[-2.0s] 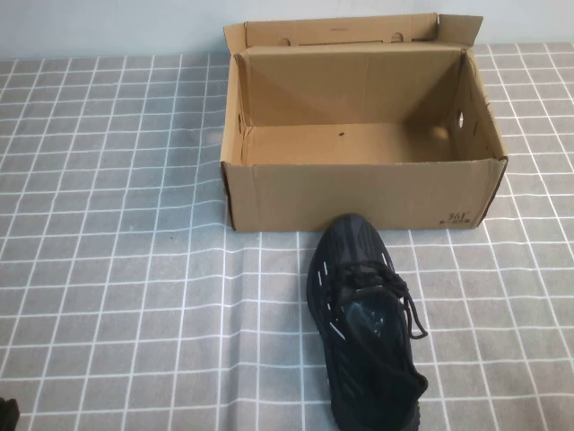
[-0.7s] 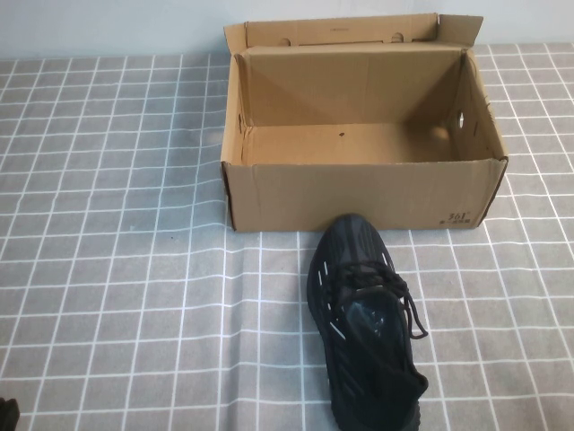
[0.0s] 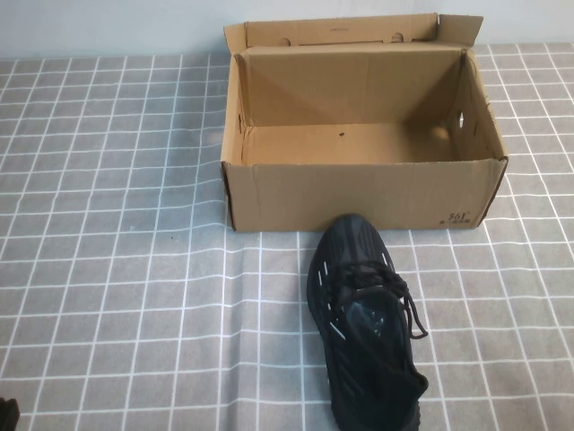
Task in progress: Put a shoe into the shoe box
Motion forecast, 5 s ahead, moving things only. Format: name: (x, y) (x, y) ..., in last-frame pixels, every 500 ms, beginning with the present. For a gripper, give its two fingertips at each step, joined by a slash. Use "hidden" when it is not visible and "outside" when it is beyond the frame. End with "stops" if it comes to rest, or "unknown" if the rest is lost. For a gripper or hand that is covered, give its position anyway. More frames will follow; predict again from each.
black sneaker: (366, 327) (366, 327) (366, 327) (366, 327) (366, 327) (366, 327) (366, 327) (368, 328) (390, 310) (430, 284) (439, 269)
robot's right gripper: outside outside outside (465, 271)/(465, 271) (365, 342)/(370, 325) (366, 301)/(372, 253) (369, 304)/(372, 259) (368, 299)/(370, 275) (383, 273)/(384, 271) (446, 177)/(447, 174) (436, 177)/(437, 174)

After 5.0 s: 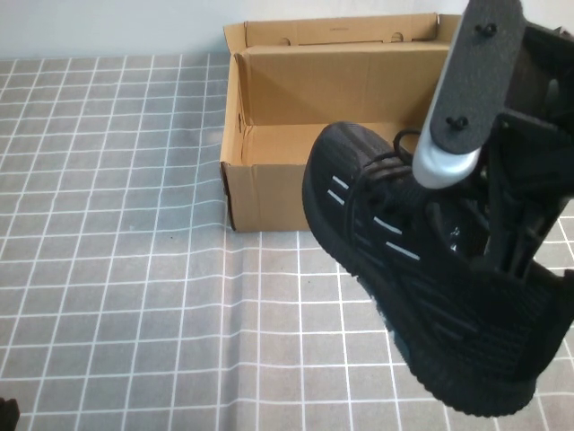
black sneaker: (439, 269) (410, 244) (422, 160) (430, 157) (411, 164) (391, 171) (397, 182) (408, 186) (416, 180) (439, 180) (436, 171)
robot's left gripper: (8, 408)/(8, 408) outside (33, 359)/(33, 359) (108, 227)/(108, 227) (203, 129)/(203, 129) (232, 75)/(232, 75) (303, 98)/(314, 140) (357, 133)/(355, 187) (371, 133)/(369, 181) (389, 159)/(387, 188) (383, 168)/(382, 174)
robot's right gripper: (436, 177)/(437, 174) (403, 161)/(405, 158) (422, 73)/(424, 72) (430, 75)/(432, 74) (415, 47)/(417, 45) (368, 97)/(368, 94) (373, 122)/(372, 120) (371, 121)/(370, 119) (373, 121)/(372, 118) (379, 130)/(378, 127) (389, 132)/(385, 111)

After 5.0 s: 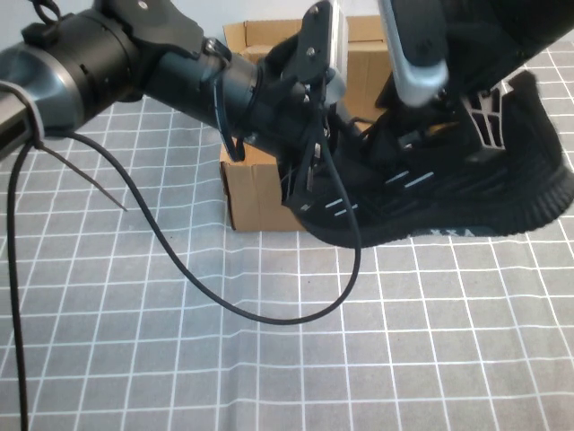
black sneaker: (436, 171) (403, 143) (401, 101) (392, 126) (375, 163) (366, 156) (359, 149) (361, 149) (356, 151) (349, 146) (349, 129)
cardboard shoe box: (361, 130) (358, 127) (354, 123) (350, 132) (347, 147) stops
robot's left gripper: (383, 168)/(382, 174) (368, 145)/(368, 147) (374, 53)/(374, 55) (372, 104)/(373, 106) (365, 141)/(365, 142) (356, 129)/(356, 131) (347, 127)/(347, 129) (354, 124)/(354, 126) (345, 127)/(345, 129) (339, 129)/(339, 131) (342, 99)/(342, 101)
robot's right gripper: (389, 132)/(385, 111) (478, 49)/(489, 19) outside outside outside (483, 73)/(504, 48) (455, 31)/(489, 18) (432, 35)/(460, 24) (389, 69)/(414, 61) (438, 59)/(458, 47) (439, 61)/(455, 46)

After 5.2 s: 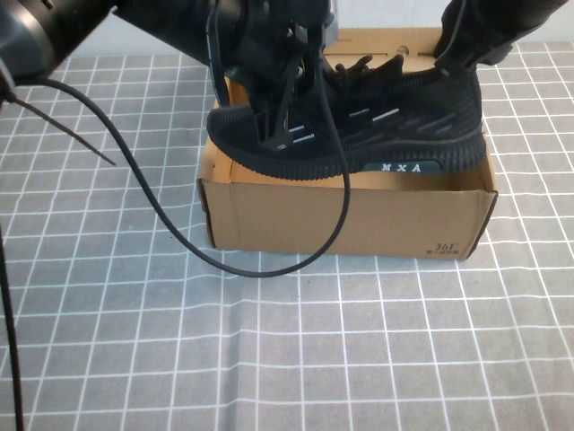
black sneaker: (351, 120) (355, 124) (360, 127) (358, 130) (352, 135) (350, 139) stops
robot's left gripper: (343, 97)/(343, 99) (348, 92)/(348, 94) (356, 104)/(356, 106) (357, 116)/(357, 118) (358, 122)/(358, 123) (345, 128)/(345, 129) (347, 133)/(347, 135) (349, 130)/(350, 133) (349, 78)/(356, 111) outside outside
robot's right gripper: (446, 60)/(461, 43) (467, 30)/(468, 30) (474, 20)/(474, 20) (477, 19)/(477, 19) (477, 19)/(477, 19) (473, 21)/(473, 21) (465, 29)/(465, 29) (455, 49)/(455, 49) (450, 51)/(450, 51) (463, 28)/(463, 28) outside

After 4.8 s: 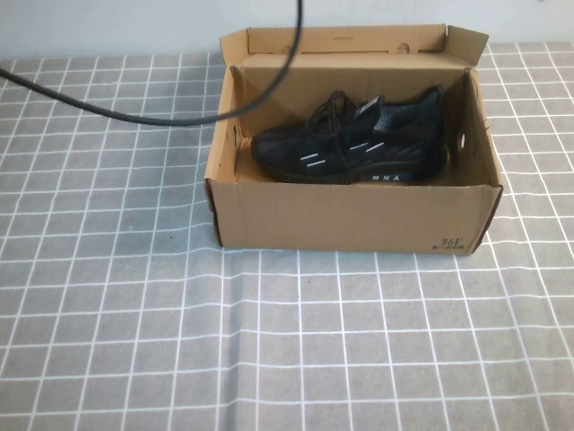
robot's left gripper: outside outside outside (8, 343)/(8, 343) (36, 363)/(36, 363) (37, 363)/(37, 363) (38, 364)/(38, 364) (39, 365)/(39, 365) (40, 365)/(40, 365) (21, 357)/(21, 357) outside

